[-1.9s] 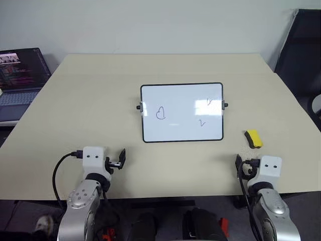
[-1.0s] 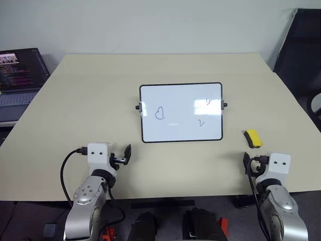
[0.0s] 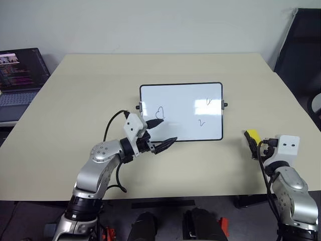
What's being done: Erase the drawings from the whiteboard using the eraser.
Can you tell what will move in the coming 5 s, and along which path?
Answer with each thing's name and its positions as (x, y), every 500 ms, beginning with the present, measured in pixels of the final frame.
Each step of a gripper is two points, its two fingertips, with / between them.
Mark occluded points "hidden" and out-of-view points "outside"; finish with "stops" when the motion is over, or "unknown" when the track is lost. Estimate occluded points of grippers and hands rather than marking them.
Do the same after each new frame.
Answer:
yellow and black eraser: (253, 139) (253, 139) (253, 139) (253, 139) (253, 137) (245, 125) (223, 106) (217, 111) (213, 110) (212, 102) (215, 112)
left gripper: (164, 120)/(178, 138) (178, 126)/(188, 146) (179, 129)/(188, 150) (179, 129)/(188, 151) (178, 126)/(187, 147) (173, 117)/(186, 136) (173, 114)/(187, 131) (171, 114)/(185, 131) stops
right gripper: (248, 136)/(271, 139) (245, 134)/(268, 135) (243, 133)/(266, 133) (244, 133)/(263, 134) (246, 134)/(259, 134) (238, 123)/(251, 122) (216, 105)/(229, 102) (210, 110)/(223, 107) (206, 110)/(219, 107) (205, 102)/(218, 99) (208, 111)/(221, 108)

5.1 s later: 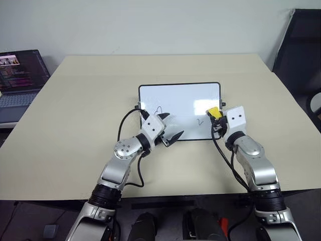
yellow and black eraser: (216, 114) (208, 115) (197, 119) (201, 122) (210, 126) (210, 122) (212, 130) (216, 122) (217, 107) (206, 103) (182, 97)
left gripper: (170, 113)/(184, 131) (169, 117)/(183, 133) (168, 121)/(182, 138) (168, 121)/(182, 138) (168, 120)/(182, 137) (168, 120)/(182, 137) (167, 120)/(182, 137) (170, 121)/(184, 138) (170, 123)/(184, 140) (157, 121)/(174, 135) (141, 124)/(160, 135)
right gripper: (209, 114)/(222, 111) (202, 116)/(214, 112) (191, 120)/(201, 114) (195, 123)/(205, 117) (204, 126)/(214, 121) (203, 123)/(213, 117) (205, 131)/(215, 125) (210, 123)/(220, 117) (210, 109)/(222, 103) (200, 104)/(211, 99) (176, 99)/(186, 93)

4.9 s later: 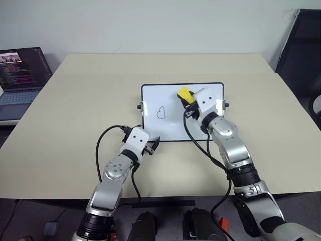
yellow and black eraser: (186, 96) (165, 102) (167, 111) (178, 122) (163, 120) (168, 123) (174, 115) (162, 112) (160, 112) (158, 112) (157, 112)
right gripper: (180, 98)/(191, 91) (160, 104)/(169, 97) (161, 113)/(171, 106) (172, 124)/(181, 117) (158, 124)/(166, 116) (164, 126)/(171, 117) (168, 118)/(176, 110) (157, 115)/(165, 107) (155, 116)/(163, 107) (153, 116)/(161, 107) (152, 116)/(160, 107)

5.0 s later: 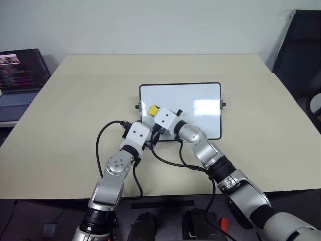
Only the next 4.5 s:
yellow and black eraser: (157, 112) (186, 122) (204, 116) (254, 121) (258, 141) (252, 138) (249, 142) stops
left gripper: (141, 120)/(160, 132) (140, 120)/(159, 131) (147, 120)/(166, 132) (175, 122)/(190, 141) (186, 139)/(193, 161) (185, 141)/(191, 164) (184, 141)/(190, 164) (183, 141)/(189, 164) (148, 134)/(163, 148) (117, 143)/(139, 151)
right gripper: (152, 116)/(160, 107) (180, 124)/(188, 116) (197, 117)/(207, 111) (246, 122)/(259, 118) (250, 139)/(264, 138) (244, 136)/(258, 134) (239, 138)/(256, 138) (236, 139)/(260, 137) (244, 142)/(271, 142) (246, 157)/(273, 158)

